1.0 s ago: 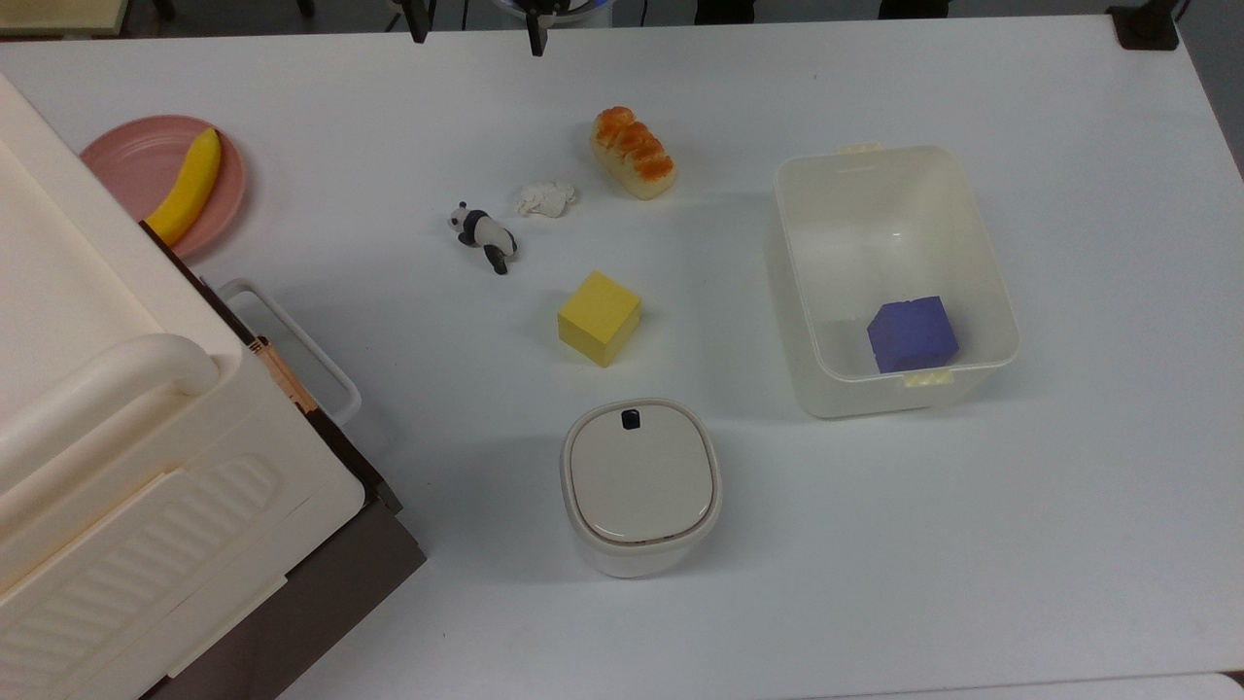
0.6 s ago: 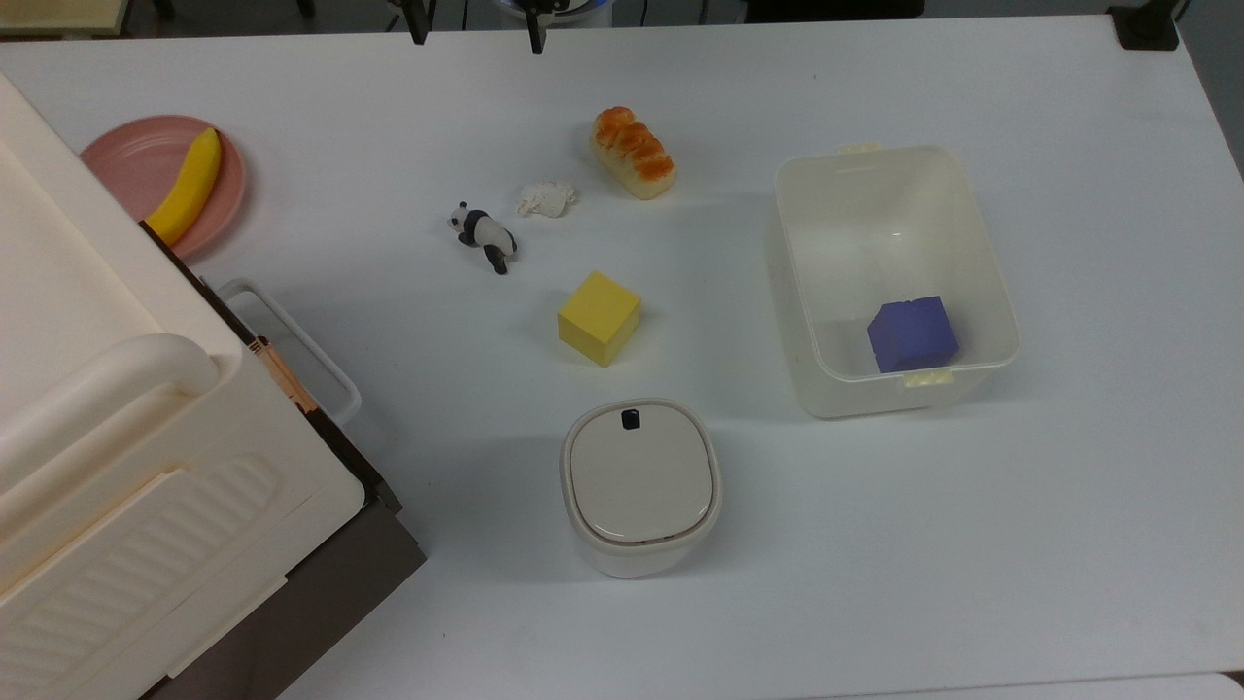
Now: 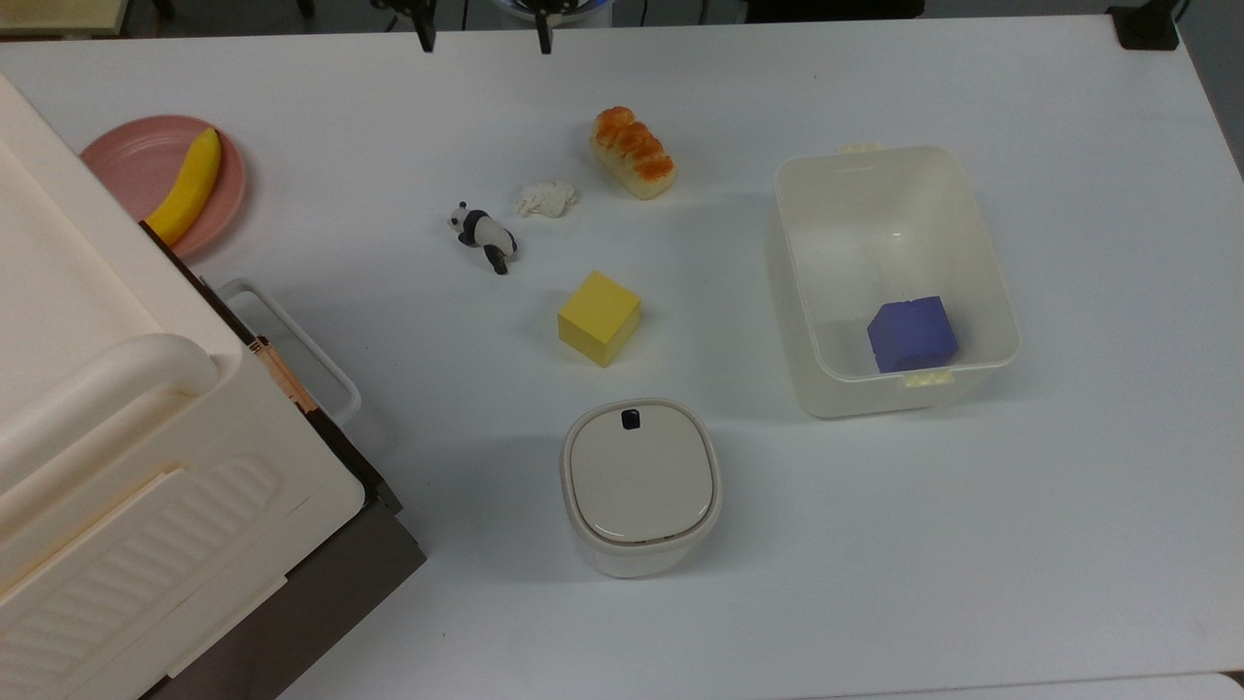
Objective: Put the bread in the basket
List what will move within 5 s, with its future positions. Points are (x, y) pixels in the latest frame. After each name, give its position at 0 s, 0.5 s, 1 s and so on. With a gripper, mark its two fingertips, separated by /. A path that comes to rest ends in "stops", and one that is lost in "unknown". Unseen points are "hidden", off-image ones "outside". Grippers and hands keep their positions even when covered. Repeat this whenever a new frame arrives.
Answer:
bread roll: (634, 152) (634, 152) (634, 152) (635, 153) (636, 154) (634, 154) (641, 159) (666, 145) (745, 132) (857, 173) (872, 245)
gripper: (434, 46)/(540, 49) (560, 123)/(649, 102) (604, 155)/(681, 130) (599, 165)/(676, 141) (609, 143)/(678, 118) (601, 164)/(665, 139) (627, 169)/(643, 164) (646, 160)/(661, 157) (734, 147)/(750, 143) (853, 193)/(868, 189) (859, 216)/(939, 192)

